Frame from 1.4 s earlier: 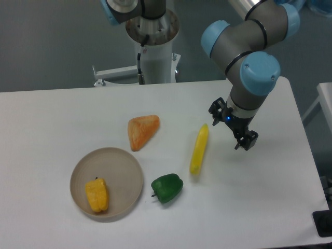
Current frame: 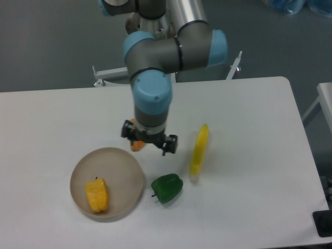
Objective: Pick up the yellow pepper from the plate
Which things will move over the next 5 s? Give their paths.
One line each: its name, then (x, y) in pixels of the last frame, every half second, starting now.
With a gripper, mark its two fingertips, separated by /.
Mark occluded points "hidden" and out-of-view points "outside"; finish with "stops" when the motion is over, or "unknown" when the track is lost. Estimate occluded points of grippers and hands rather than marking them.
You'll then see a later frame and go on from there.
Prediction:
yellow pepper: (97, 195) (97, 195) (97, 195) (97, 195) (94, 196) (94, 193) (123, 174) (173, 149) (217, 136) (224, 131) (222, 131)
gripper: (165, 151)/(136, 142) (129, 167)/(99, 162) (114, 177)/(84, 173) (109, 185)/(79, 180) (105, 190)/(79, 185) (94, 188)/(86, 186) (123, 172)/(114, 171) (176, 144)/(167, 142) (217, 134)/(209, 130) (231, 129)/(224, 123) (229, 130)/(225, 123)

